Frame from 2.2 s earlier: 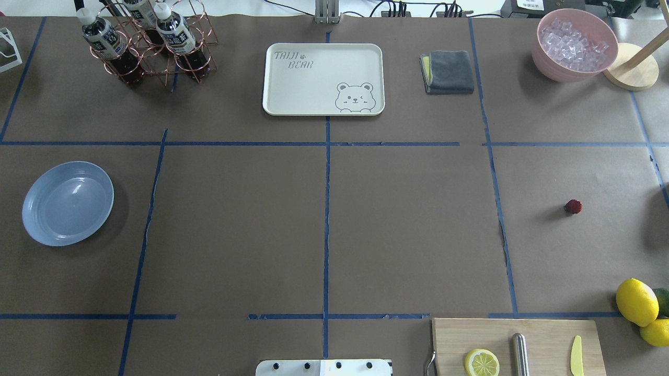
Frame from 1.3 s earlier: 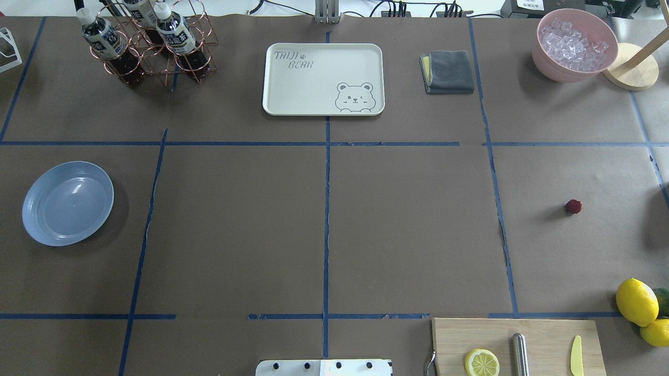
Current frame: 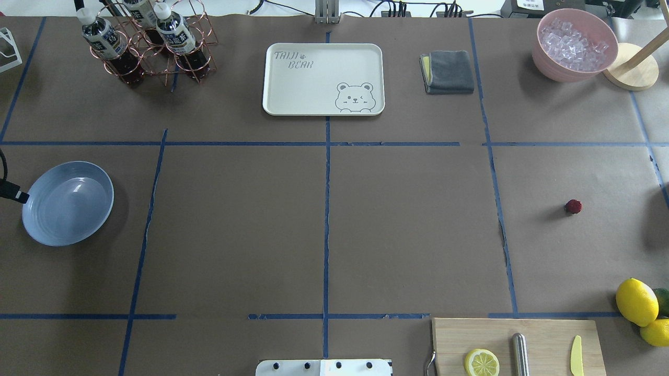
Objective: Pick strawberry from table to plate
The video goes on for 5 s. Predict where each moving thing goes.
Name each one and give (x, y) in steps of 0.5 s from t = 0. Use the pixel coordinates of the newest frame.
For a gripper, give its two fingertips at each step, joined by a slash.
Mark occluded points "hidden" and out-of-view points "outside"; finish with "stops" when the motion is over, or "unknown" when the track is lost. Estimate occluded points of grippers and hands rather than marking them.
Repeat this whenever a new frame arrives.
blue plate: (68, 204) (68, 204) (68, 204) (72, 203) (105, 193) (139, 183) (242, 194) (321, 209) (331, 222) stops
robot's left gripper: outside/(29, 200) (14, 198)/(41, 203) (22, 200)/(43, 203) (34, 204)/(46, 207) (51, 201)/(53, 202) (126, 186)/(128, 185) (245, 204)/(247, 203) (291, 224)/(293, 224) (291, 229)/(293, 229) (287, 229)/(305, 224) (286, 220)/(310, 213)
robot's right gripper: outside outside outside outside outside outside outside outside outside (647, 193)/outside (568, 208)/(602, 204)

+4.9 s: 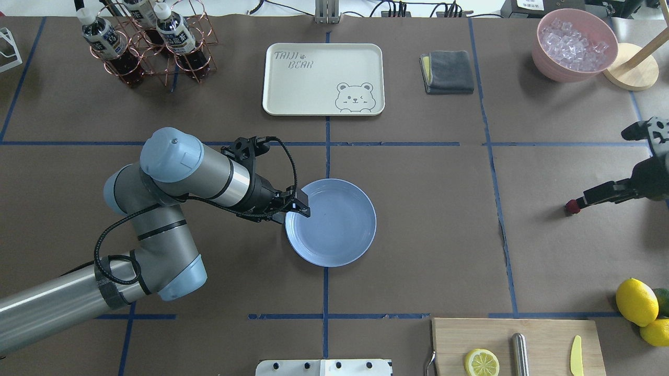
red strawberry: (573, 207) hidden hidden hidden (573, 207) (571, 205) (524, 193) (421, 203) (339, 212) hidden hidden
robot's left gripper: (285, 221)/(310, 215) (285, 219)/(310, 213) (284, 219)/(310, 212) (283, 219)/(309, 212) (283, 219)/(309, 213) (282, 219)/(308, 213) (279, 217)/(305, 210) (241, 210)/(266, 203) (199, 205)/(224, 196) (194, 205)/(219, 195) (193, 205)/(219, 195)
robot's right gripper: (581, 204)/(614, 199) (552, 213)/(586, 211) (555, 213)/(587, 212) (558, 210)/(583, 209) (561, 207)/(585, 206) (563, 206)/(575, 205) (506, 190)/(519, 193) (395, 200)/(408, 205) (326, 211)/(339, 216) (321, 224)/(333, 229) (325, 223)/(337, 228)

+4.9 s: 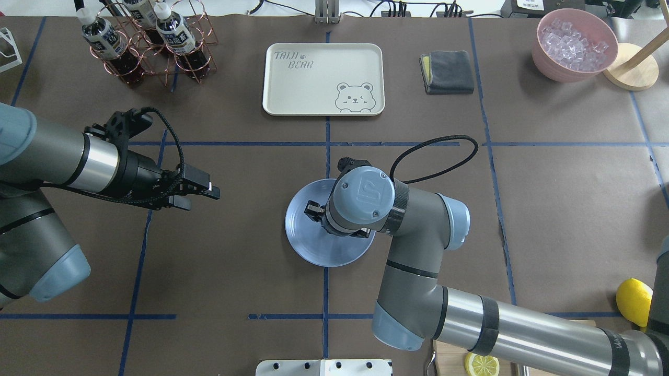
robot's left gripper: (193, 205)/(219, 195) (193, 205)/(219, 195) (193, 206)/(219, 196) (193, 207)/(220, 197) (179, 205)/(210, 194) (114, 186)/(145, 185) outside/(20, 176) outside outside outside outside
robot's right gripper: (324, 224)/(336, 229) (326, 221)/(338, 226) (327, 220)/(340, 225) (316, 216)/(350, 229) (362, 211)/(401, 224) (488, 196)/(529, 199) (628, 171)/(668, 166) outside outside outside outside

